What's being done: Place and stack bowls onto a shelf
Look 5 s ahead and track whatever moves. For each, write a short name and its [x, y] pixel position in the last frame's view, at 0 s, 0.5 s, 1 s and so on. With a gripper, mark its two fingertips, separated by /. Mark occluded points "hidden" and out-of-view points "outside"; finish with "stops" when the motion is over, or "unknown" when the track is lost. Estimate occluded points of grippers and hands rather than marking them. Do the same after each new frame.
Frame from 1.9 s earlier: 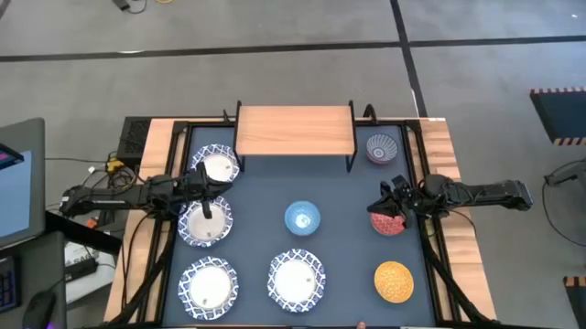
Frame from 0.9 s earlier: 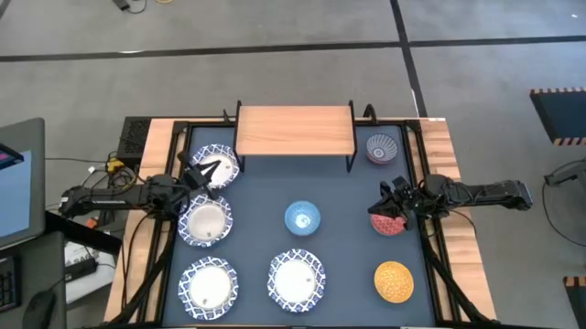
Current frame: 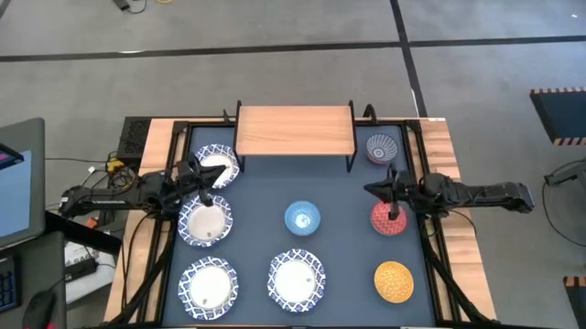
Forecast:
blue and white striped bowl: [382, 149] [382, 149] [382, 149] [382, 149] [381, 150] [382, 154] [376, 126] [339, 128] [322, 132] [315, 135] [310, 139]
robot's left gripper: [226, 167]/[226, 167] [233, 167]/[234, 168] [237, 161]/[241, 166] [237, 161]/[240, 167] [237, 161]/[241, 167] [238, 158]/[242, 164] [263, 138]/[267, 147] [301, 125]/[305, 137] [310, 120]/[314, 131] [306, 122]/[307, 124] [299, 119]/[299, 119]
robot's right gripper: [364, 187]/[364, 186] [385, 146]/[387, 146] [388, 143]/[396, 144] [392, 150]/[403, 151] [388, 156]/[398, 156] [394, 152]/[395, 152] [387, 119]/[388, 118] [352, 117]/[353, 116] [330, 121]/[332, 120] [325, 122]/[327, 120] [323, 131]/[330, 121]

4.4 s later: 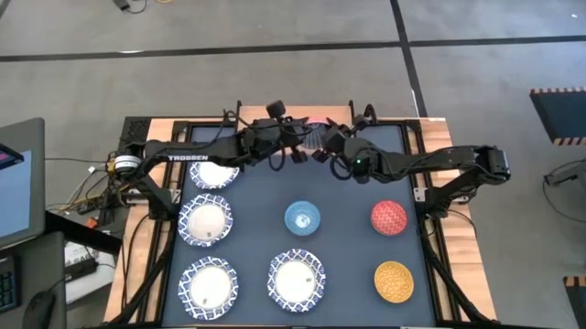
blue and white striped bowl: [316, 134] [311, 139] [306, 140] [305, 141] [306, 144] [314, 128] [330, 109] [322, 123] stops
robot's left gripper: [306, 122]/[308, 124] [301, 120]/[301, 120] [301, 119]/[301, 119] [301, 123]/[301, 123] [304, 125]/[304, 126] [293, 115]/[298, 126] [276, 133]/[280, 144] [269, 144]/[273, 155] [263, 141]/[267, 151] [267, 155]/[271, 166] [276, 179]/[278, 190]
robot's right gripper: [325, 121]/[326, 119] [325, 125]/[331, 119] [315, 161]/[313, 149] [313, 152]/[311, 143] [314, 154]/[313, 152] [316, 148]/[316, 147] [326, 127]/[326, 126] [320, 142]/[321, 140] [323, 142]/[325, 132] [348, 152]/[352, 142] [376, 190]/[382, 181]

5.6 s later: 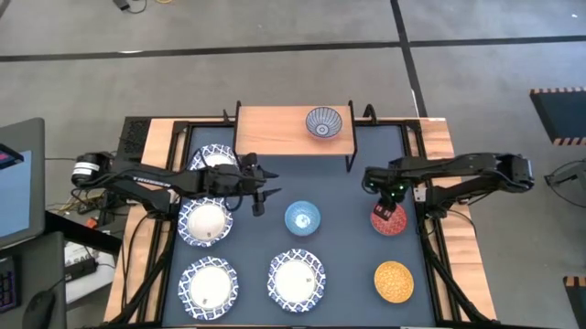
red patterned bowl: [388, 218] [357, 200] [342, 179] [327, 158] [319, 142] [321, 134] [323, 127] [328, 111] [329, 105] [325, 116] [324, 119]
robot's left gripper: [280, 177]/[282, 189] [282, 166]/[286, 178] [295, 162]/[298, 174] [309, 144]/[314, 156] [303, 134]/[306, 139] [304, 136]/[304, 136] [303, 147]/[304, 150] [274, 145]/[278, 151] [270, 149]/[275, 156] [271, 156]/[275, 164] [272, 158]/[275, 165]
robot's right gripper: [387, 208]/[391, 202] [363, 187]/[364, 186] [330, 157]/[331, 156] [329, 135]/[330, 133] [324, 136]/[325, 135] [322, 139]/[324, 137] [332, 116]/[333, 114] [338, 96]/[339, 94] [337, 93]/[338, 92] [332, 109]/[333, 108] [330, 114]/[334, 109]

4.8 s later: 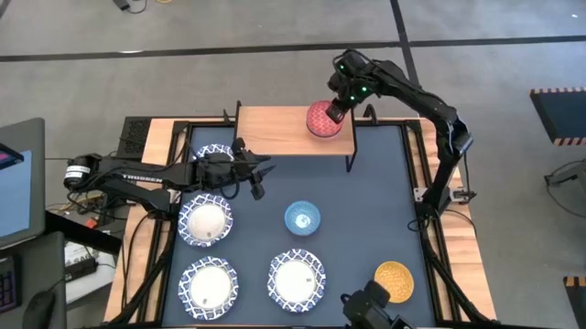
yellow patterned bowl: [394, 281] [394, 281] [394, 281] [394, 281] [394, 281] [394, 281] [394, 281] [378, 260] [352, 223] [327, 149] [331, 113]
robot's left gripper: [272, 158]/[275, 165] [269, 154]/[273, 162] [268, 154]/[272, 161] [266, 156]/[270, 163] [266, 158]/[270, 165] [272, 170]/[274, 178] [274, 167]/[276, 175] [274, 166]/[276, 174] [287, 172]/[289, 180] [292, 160]/[295, 168] [291, 174]/[293, 181]
robot's right gripper: [331, 112]/[334, 109] [330, 111]/[336, 105] [323, 97]/[329, 90] [318, 107]/[324, 99] [337, 130]/[342, 121] [383, 226]/[384, 215] [390, 263]/[390, 252] [386, 260]/[386, 256] [353, 205]/[353, 203] [339, 132]/[340, 131] [341, 100]/[342, 99]

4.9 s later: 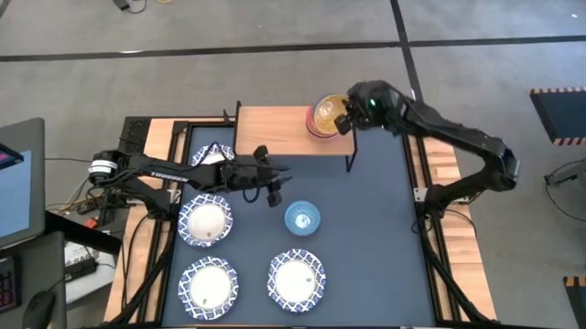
yellow patterned bowl: [331, 113] [329, 111] [325, 115] [327, 117] [327, 120] [325, 124] stops
robot's left gripper: [291, 170]/[293, 178] [291, 176]/[293, 184] [290, 179]/[291, 187] [289, 178]/[291, 185] [289, 176]/[291, 184] [286, 175]/[288, 182] [285, 180]/[286, 187] [287, 191]/[287, 199] [297, 203]/[297, 210] [293, 196]/[294, 203] [294, 203]/[295, 205]
robot's right gripper: [342, 101]/[344, 100] [338, 101]/[339, 100] [332, 106]/[337, 102] [334, 110]/[338, 107] [337, 105]/[339, 102] [334, 113]/[336, 111] [336, 111]/[337, 109] [347, 137]/[348, 135] [347, 181]/[348, 178] [335, 187]/[340, 177] [326, 192]/[329, 183]

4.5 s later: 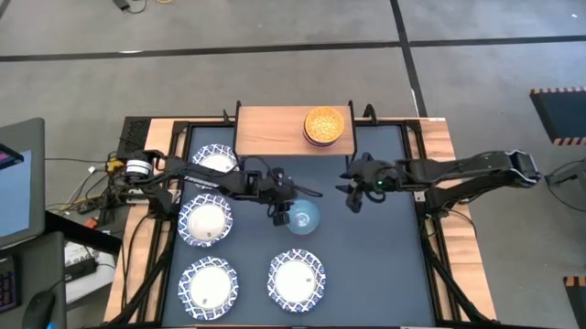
light blue bowl: [302, 217] [298, 215] [295, 213] [297, 194] [299, 179] [303, 177] [309, 166] [324, 128] [329, 120] [326, 124] [326, 124]
robot's left gripper: [293, 196]/[294, 203] [294, 203]/[295, 205] [295, 195]/[295, 195] [294, 177]/[294, 178] [293, 164]/[293, 164] [297, 160]/[297, 160] [303, 164]/[303, 164] [297, 164]/[299, 169] [297, 155]/[299, 161] [308, 146]/[311, 152] [310, 143]/[312, 149]
robot's right gripper: [335, 187]/[340, 177] [326, 192]/[329, 183] [325, 189]/[328, 181] [318, 181]/[321, 172] [312, 166]/[315, 158] [308, 164]/[311, 156] [313, 158]/[314, 156] [335, 104]/[336, 103] [336, 112]/[337, 111] [330, 115]/[334, 112] [325, 108]/[330, 104]

